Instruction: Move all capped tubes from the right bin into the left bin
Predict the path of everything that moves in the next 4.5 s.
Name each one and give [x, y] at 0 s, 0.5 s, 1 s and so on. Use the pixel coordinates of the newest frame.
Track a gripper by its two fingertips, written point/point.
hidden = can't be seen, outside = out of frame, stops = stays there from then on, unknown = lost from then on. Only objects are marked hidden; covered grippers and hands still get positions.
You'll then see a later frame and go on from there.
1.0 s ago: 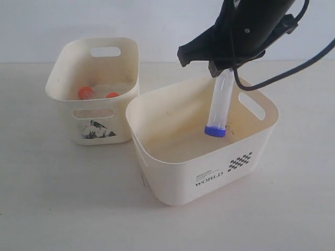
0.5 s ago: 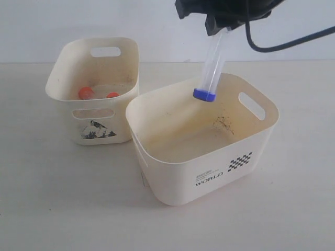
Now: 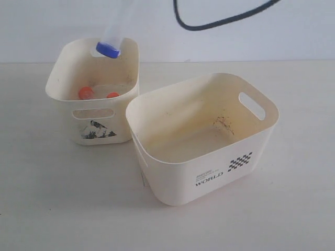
clear tube with blue cap: [118, 24] [112, 94] [102, 107] [97, 114] stops
robot's right gripper: outside [88, 18]/[116, 15] [109, 9]/[109, 9] outside [197, 29]/[197, 29] [234, 60]/[234, 60] outside outside outside outside

